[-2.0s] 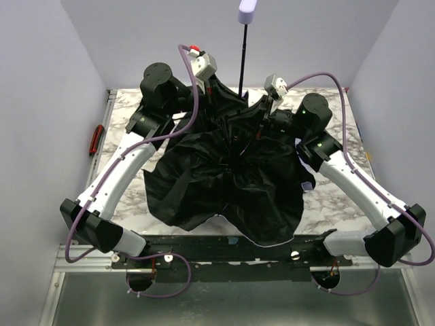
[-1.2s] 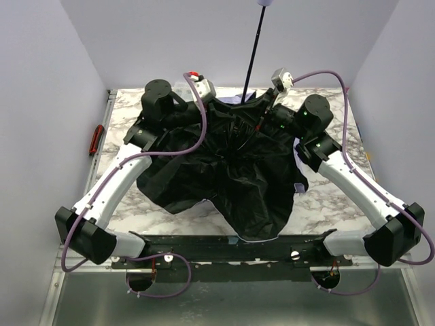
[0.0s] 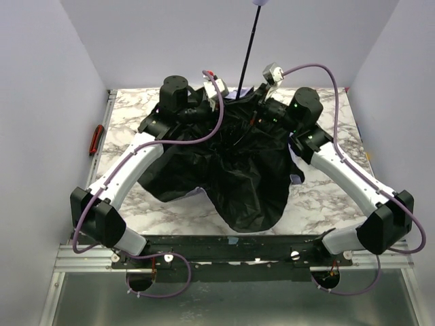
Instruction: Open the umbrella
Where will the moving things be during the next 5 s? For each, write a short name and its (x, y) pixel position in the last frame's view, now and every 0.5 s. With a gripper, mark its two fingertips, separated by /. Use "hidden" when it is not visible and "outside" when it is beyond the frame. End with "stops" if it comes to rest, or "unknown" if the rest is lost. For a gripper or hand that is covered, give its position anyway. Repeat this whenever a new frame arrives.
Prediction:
lavender umbrella with black lining: (224, 156) (222, 153) (218, 150) (213, 150) (212, 160) (215, 163) (217, 167) (216, 168) (215, 165) (209, 161) (202, 154)
robot's left gripper: (236, 113)/(238, 118) (232, 110)/(236, 118) (230, 110)/(233, 118) (230, 118)/(231, 120) (223, 130)/(224, 132) (224, 128)/(225, 130) (228, 131)/(229, 133) (229, 127)/(231, 134) (236, 127)/(237, 132) (227, 124)/(229, 131) (222, 124)/(224, 132)
robot's right gripper: (228, 102)/(228, 102) (226, 101)/(227, 101) (227, 101)/(227, 101) (227, 104)/(228, 103) (232, 81)/(239, 73) (236, 75)/(251, 62) (221, 86)/(230, 78) (222, 82)/(222, 81) (222, 81)/(222, 80) (219, 79)/(219, 78) (222, 71)/(223, 71)

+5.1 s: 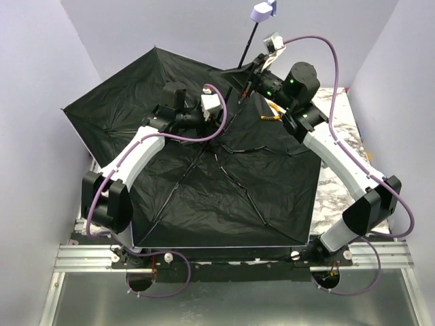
lavender umbrella with black lining: (200, 153) (192, 150) (177, 127) (154, 93) (138, 80) (148, 83) (155, 81) (152, 80) (160, 73) (163, 71) (171, 69)
robot's left gripper: (222, 126)/(224, 129) (219, 126)/(220, 128) (216, 96)/(217, 98) (198, 85)/(199, 88) (189, 77)/(189, 80) (191, 75)/(190, 76) (191, 71)/(190, 72) (191, 60)/(190, 61) (197, 62)/(196, 64) (193, 54)/(192, 56) (194, 52)/(193, 54)
robot's right gripper: (223, 71)/(223, 70) (228, 80)/(235, 72) (239, 107)/(254, 94) (252, 104)/(271, 94) (246, 110)/(262, 97) (239, 148)/(246, 136) (239, 178)/(242, 167) (246, 181)/(247, 179) (250, 184)/(250, 183) stops

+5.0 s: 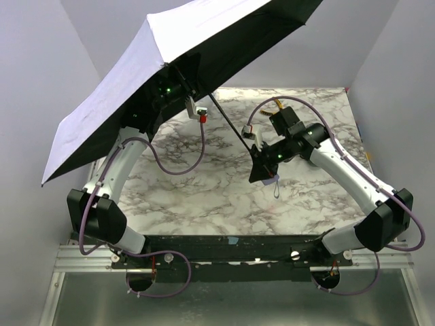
lavender umbrella with black lining: (171, 69) (175, 68) (169, 68) (160, 70) (185, 56) (235, 42) (282, 44) (295, 59) (294, 97) (294, 105) (294, 105)
robot's left gripper: (194, 52)/(193, 54) (195, 53)/(194, 54) (188, 53)/(187, 55) (202, 70)/(198, 75) (205, 84)/(200, 95) (189, 99)/(192, 118) (170, 111)/(182, 134) (154, 111)/(176, 132) (138, 129)/(162, 140) (132, 141)/(156, 149) (123, 149)/(149, 157)
robot's right gripper: (251, 182)/(251, 182) (251, 181)/(251, 181) (249, 179)/(249, 178) (244, 180)/(244, 180) (239, 174)/(239, 173) (239, 167)/(239, 167) (252, 161)/(253, 161) (262, 163)/(263, 163) (253, 167)/(269, 163) (266, 171)/(286, 159) (281, 174)/(302, 158)

